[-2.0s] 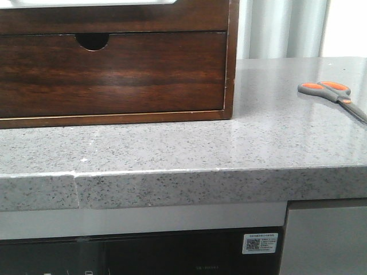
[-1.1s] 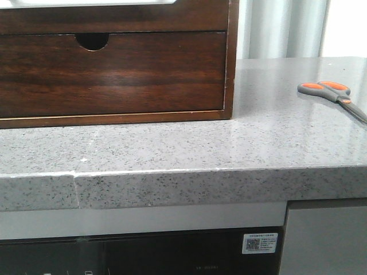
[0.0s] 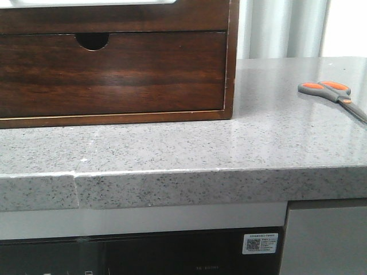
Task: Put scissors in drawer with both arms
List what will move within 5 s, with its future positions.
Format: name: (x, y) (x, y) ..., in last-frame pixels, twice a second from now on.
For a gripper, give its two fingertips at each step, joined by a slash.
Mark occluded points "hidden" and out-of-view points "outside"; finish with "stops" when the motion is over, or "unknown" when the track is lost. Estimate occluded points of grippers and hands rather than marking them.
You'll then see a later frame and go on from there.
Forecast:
left gripper: outside outside outside outside outside outside outside outside (51, 9)/(41, 0) (44, 5)/(41, 0) (38, 5)/(36, 0)

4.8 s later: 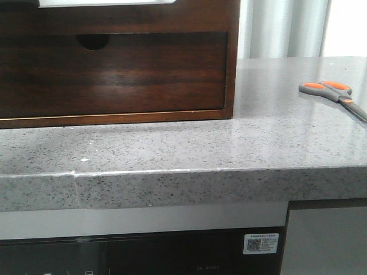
wooden drawer with white handle: (115, 15) (118, 18) (120, 17) (123, 23) stops
right gripper: outside outside outside outside outside outside outside (328, 77)/(362, 80) (328, 90)/(362, 91) (328, 90)/(362, 90) (332, 95)/(360, 95)

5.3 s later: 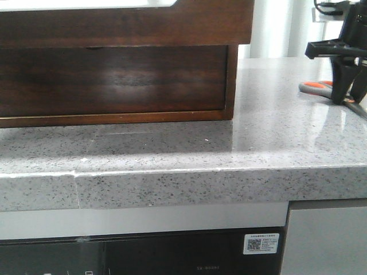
grey and orange scissors: (336, 96) (317, 23) hidden hidden hidden hidden hidden hidden hidden hidden hidden
right gripper: (337, 103)/(356, 101) (319, 29)/(333, 33) outside outside outside outside outside outside outside outside outside

